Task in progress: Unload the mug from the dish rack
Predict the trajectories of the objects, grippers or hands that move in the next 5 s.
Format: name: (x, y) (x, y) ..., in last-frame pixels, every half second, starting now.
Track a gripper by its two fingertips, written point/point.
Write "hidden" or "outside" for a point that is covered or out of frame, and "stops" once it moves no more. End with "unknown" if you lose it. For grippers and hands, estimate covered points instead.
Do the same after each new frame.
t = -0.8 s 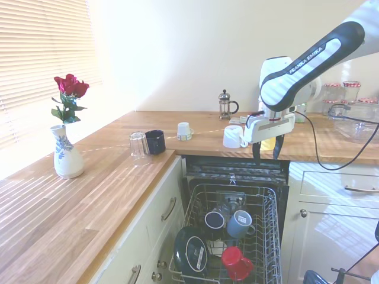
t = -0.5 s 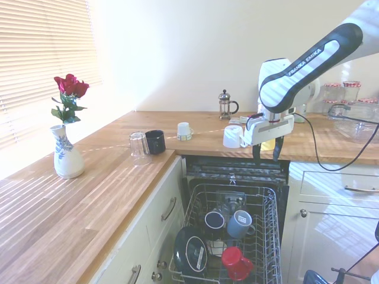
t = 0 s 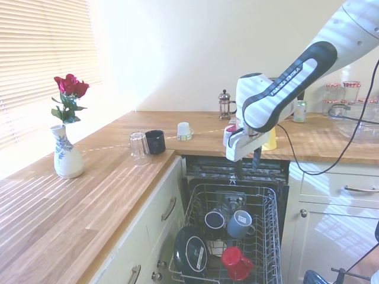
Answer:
gripper: (255, 169)/(241, 178) (229, 181)/(217, 192) (217, 200)/(205, 214) (216, 204)/(206, 218) (210, 210)/(201, 224) (208, 215)/(200, 230) (207, 208)/(200, 224) (205, 209)/(199, 225) (205, 214)/(200, 229) (207, 216)/(203, 228) (207, 222)/(205, 229)

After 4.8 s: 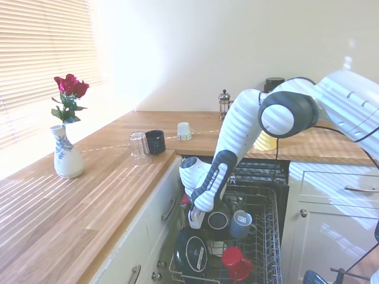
dark blue mug: (218, 225) (219, 225) (220, 224) (220, 211) (220, 199) (217, 179) (212, 154) (210, 137) (213, 136) stops
gripper: (208, 219)/(205, 229) (207, 225)/(206, 227) (208, 225)/(207, 226) (207, 215)/(207, 217) (209, 204)/(209, 205) (208, 176)/(207, 177) (202, 143)/(201, 144) (200, 135)/(199, 136) (206, 133)/(205, 133) (207, 137)/(207, 137) (206, 135)/(204, 137)

